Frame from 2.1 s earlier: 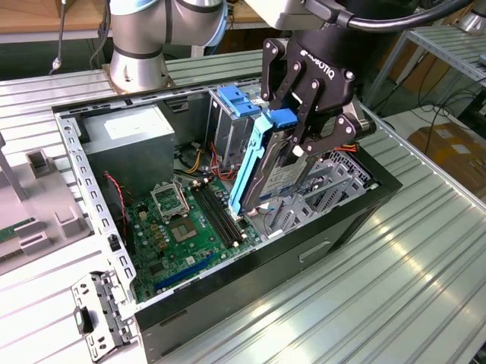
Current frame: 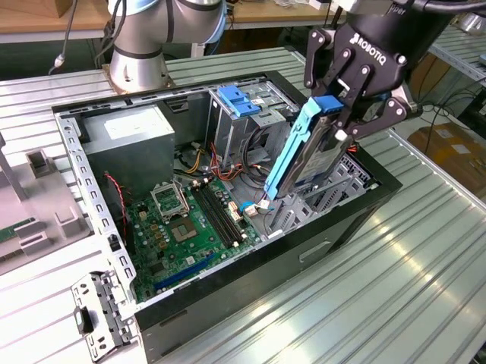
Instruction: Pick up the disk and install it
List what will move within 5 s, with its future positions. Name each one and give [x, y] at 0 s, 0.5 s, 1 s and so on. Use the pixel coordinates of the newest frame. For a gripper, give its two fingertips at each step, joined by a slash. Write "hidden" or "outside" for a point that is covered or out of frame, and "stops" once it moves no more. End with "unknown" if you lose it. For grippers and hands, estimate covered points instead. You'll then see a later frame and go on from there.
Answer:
hard disk in blue caddy: [321, 144] [328, 134] [334, 125] [336, 125] [337, 125] [340, 125] [347, 124] [353, 124] [359, 122] [366, 120] [372, 119]
gripper: [319, 130]/[333, 146] [326, 117]/[341, 132] [329, 110]/[344, 126] [329, 110]/[345, 126] [330, 110]/[346, 125] [334, 110]/[349, 125] [341, 110]/[356, 125] [347, 108]/[362, 123] [355, 106]/[370, 120] [361, 104]/[377, 118] [367, 102]/[383, 116]

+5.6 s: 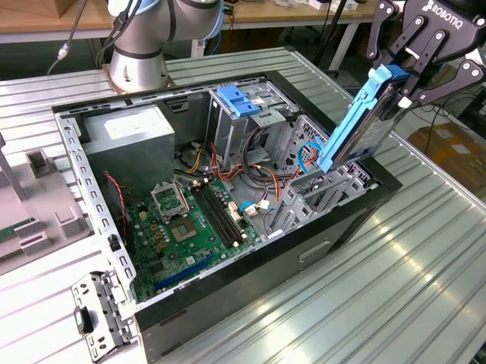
hard disk in blue caddy: [380, 117] [385, 116] [390, 115] [396, 114] [398, 113] [400, 113] [401, 112] [401, 113] [399, 115] [386, 121] [374, 127]
gripper: [374, 100]/[389, 114] [379, 99]/[394, 112] [385, 98]/[400, 111] [390, 97]/[405, 110] [394, 95]/[409, 108] [394, 95]/[409, 108] [394, 95]/[409, 108] [394, 95]/[409, 108] [392, 98]/[407, 111] [388, 101]/[403, 115] [367, 114]/[381, 128]

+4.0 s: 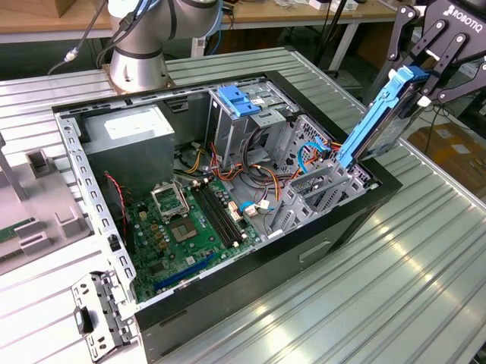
hard disk in blue caddy: [399, 115] [386, 121] [374, 127] [365, 132] [358, 136] [352, 140] [348, 142] [346, 144] [343, 146] [339, 150] [338, 154]
gripper: [392, 98]/[407, 111] [388, 101]/[403, 115] [367, 114]/[381, 128] [361, 116]/[375, 129] [354, 121]/[368, 135] [349, 125]/[363, 138] [347, 126]/[360, 140] [343, 128]/[356, 142] [339, 131]/[352, 145] [337, 135]/[350, 149] [336, 140]/[349, 153]

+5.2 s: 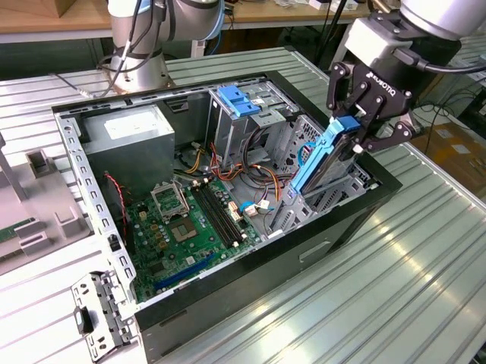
hard disk in blue caddy: [337, 155] [334, 161] [332, 165] [330, 168] [323, 176] [315, 186] [306, 199] stops
gripper: [336, 141]/[348, 155] [333, 147]/[345, 160] [331, 151]/[343, 164] [330, 153]/[341, 166] [329, 153]/[341, 167] [327, 150]/[344, 169] [328, 150]/[344, 169] [332, 157]/[338, 163] [335, 160]/[335, 160] stops

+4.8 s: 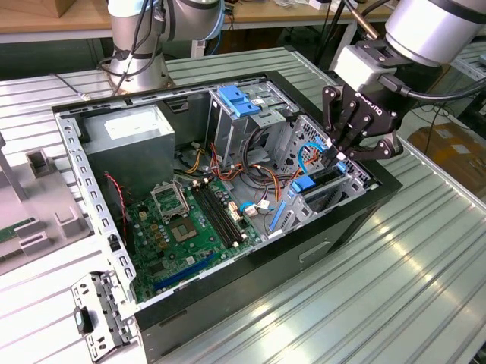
gripper: [335, 160]/[335, 160] [336, 159]/[337, 160] [341, 157]/[341, 158] [344, 157]/[344, 157] [346, 156]/[347, 156] [346, 156]/[347, 156] [346, 156]/[347, 156] [346, 156]/[347, 157] [342, 152]/[351, 161] [344, 151]/[353, 160] [347, 150]/[355, 159]

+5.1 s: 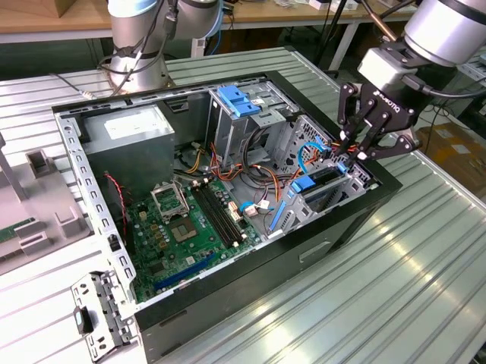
gripper: [347, 150]/[355, 159] [347, 150]/[356, 159] [347, 152]/[357, 160] [347, 153]/[357, 161] [350, 153]/[361, 160] [355, 152]/[366, 159] [356, 153]/[367, 159] [357, 153]/[369, 159] [358, 154]/[370, 159] [360, 154]/[372, 158] [361, 152]/[372, 155]

